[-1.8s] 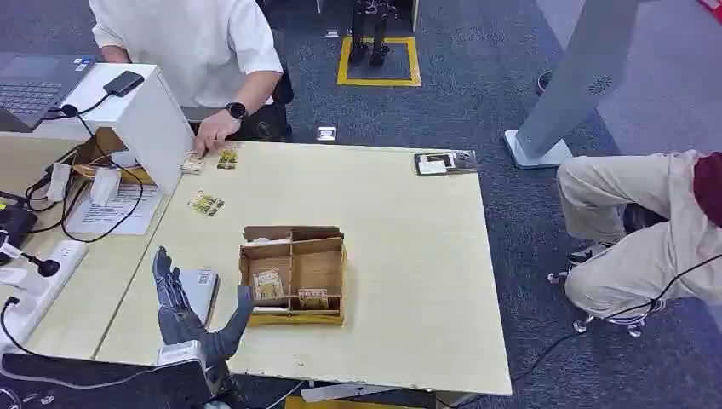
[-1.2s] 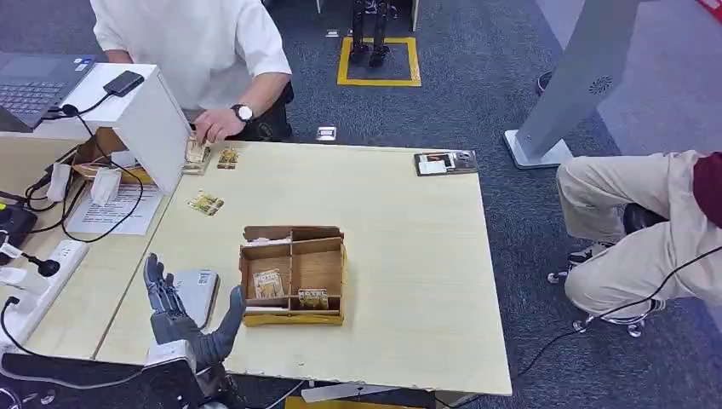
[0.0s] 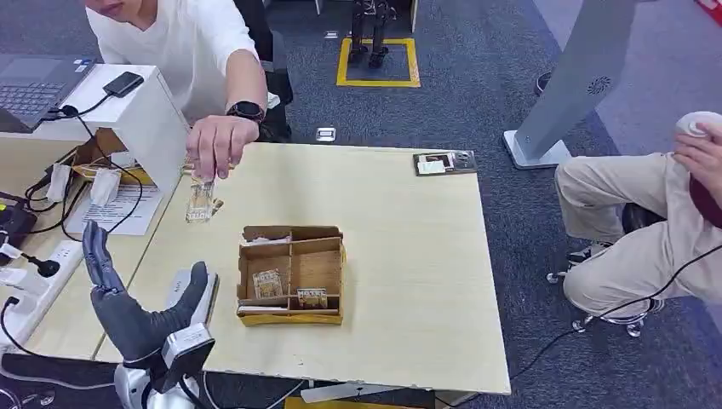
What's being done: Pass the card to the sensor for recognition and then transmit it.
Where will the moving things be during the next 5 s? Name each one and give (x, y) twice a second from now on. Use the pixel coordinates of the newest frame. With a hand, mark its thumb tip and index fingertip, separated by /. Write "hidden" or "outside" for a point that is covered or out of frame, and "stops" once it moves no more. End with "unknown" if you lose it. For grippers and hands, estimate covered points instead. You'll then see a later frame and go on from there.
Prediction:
pale gold printed card: (201, 199) (165, 200) (130, 201) hidden hidden hidden hidden (155, 257) (167, 274) (179, 290) (193, 297)
left robot hand: (200, 263)/(94, 223) (167, 243)/(91, 205) (135, 222)/(89, 188) (123, 214)/(97, 191) (115, 210)/(109, 200) (121, 215)/(118, 207) (133, 228)/(129, 219) (151, 264)/(149, 255) (165, 280)/(162, 271) (178, 295)/(174, 286) (193, 304)/(190, 295)
human hand with wristwatch: (193, 163)/(206, 181) (162, 166)/(174, 183) (130, 169)/(141, 185) (185, 184)/(197, 197) (262, 202)/(276, 211) (276, 207)/(290, 216) stops
human hand on the right: (698, 124)/(677, 138) (691, 123)/(671, 136) (684, 121)/(665, 134) (674, 134)/(657, 147) (663, 151)/(649, 164) (653, 180)/(643, 192) (644, 209)/(638, 220) (640, 223)/(634, 233) (641, 227)/(633, 237) stops

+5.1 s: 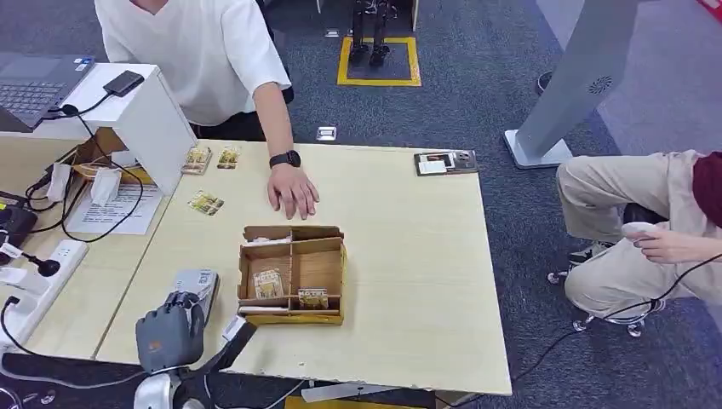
pale gold printed card: (196, 297) (202, 297) (202, 296) (196, 282) (172, 231) (186, 192) (227, 173) (263, 156) (274, 149) (271, 150) (262, 156)
left robot hand: (196, 305)/(194, 296) (203, 307)/(201, 298) (203, 306)/(201, 297) (194, 290)/(188, 281) (168, 241)/(154, 233) (171, 210)/(139, 202) (185, 209)/(127, 190) (200, 213)/(121, 185) (213, 232)/(138, 203) (218, 242)/(139, 213) (239, 277)/(159, 240)
human hand with wristwatch: (275, 208)/(289, 218) (275, 208)/(289, 218) (272, 198)/(285, 211) (229, 172)/(235, 184) (178, 190)/(207, 207) (194, 180)/(206, 207) (229, 163)/(238, 182) (259, 147)/(267, 161) (264, 140)/(280, 153) (256, 140)/(273, 151) (240, 142)/(253, 155)
human hand on the right: (642, 232)/(633, 243) (641, 230)/(632, 242) (644, 212)/(639, 222) (658, 160)/(651, 170) (644, 123)/(637, 136) (647, 111)/(637, 122) (675, 121)/(659, 130) (703, 136)/(685, 144) (720, 158)/(715, 171) outside outside

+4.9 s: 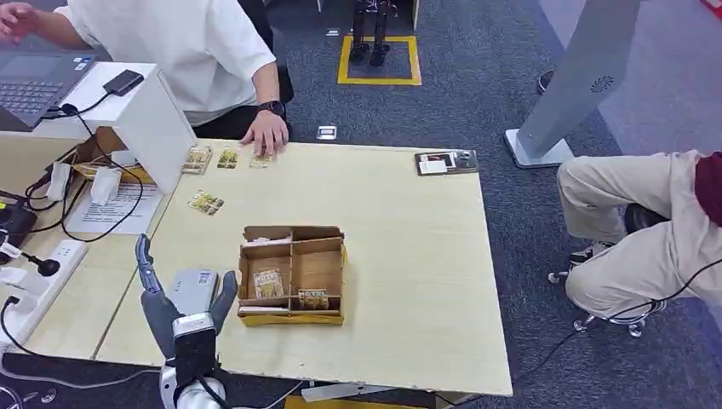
dark gold printed card: (228, 158) (225, 154) (222, 149) (228, 153) (247, 234) hidden hidden hidden hidden hidden hidden
left robot hand: (230, 272)/(143, 236) (273, 296)/(221, 255) (315, 321)/(298, 273) (331, 327)/(339, 278) (330, 326)/(347, 273) (321, 323)/(336, 266) (316, 321)/(331, 264) (315, 322)/(331, 265) (313, 322)/(329, 268) (309, 317)/(324, 270) (305, 311)/(316, 280)
human hand with wristwatch: (243, 142)/(257, 156) (229, 140)/(238, 153) (215, 137)/(219, 151) (221, 137)/(228, 151) (225, 215)/(239, 229) (229, 288)/(239, 302) (207, 258)/(217, 269) (188, 188)/(196, 200) (218, 165)/(217, 179) (270, 202)/(270, 218) (311, 226)/(316, 250)
human hand on the right: outside outside outside (720, 134)/(714, 143) (719, 134)/(712, 142) (719, 133)/(710, 141) (718, 133)/(708, 141) (716, 135)/(704, 146) (713, 137)/(699, 151) stops

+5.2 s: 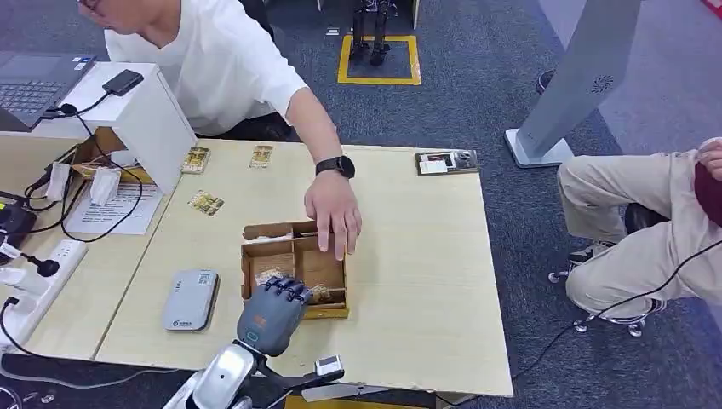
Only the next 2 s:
gold lettered card: (316, 295) (311, 298) (311, 299) (311, 295) (312, 280)
left robot hand: (303, 306)/(310, 295) (303, 306)/(311, 297) (303, 307)/(311, 298) (303, 301)/(307, 294) (303, 279)/(293, 281)
human hand with wristwatch: (310, 216)/(324, 251) (302, 165)/(308, 174) (278, 120)/(282, 131) (253, 118)/(257, 128) (246, 113)/(249, 124)
human hand on the right: (711, 140)/(697, 153) (711, 141)/(697, 154) (718, 132)/(707, 141) (720, 138)/(713, 153) (715, 148)/(706, 162)

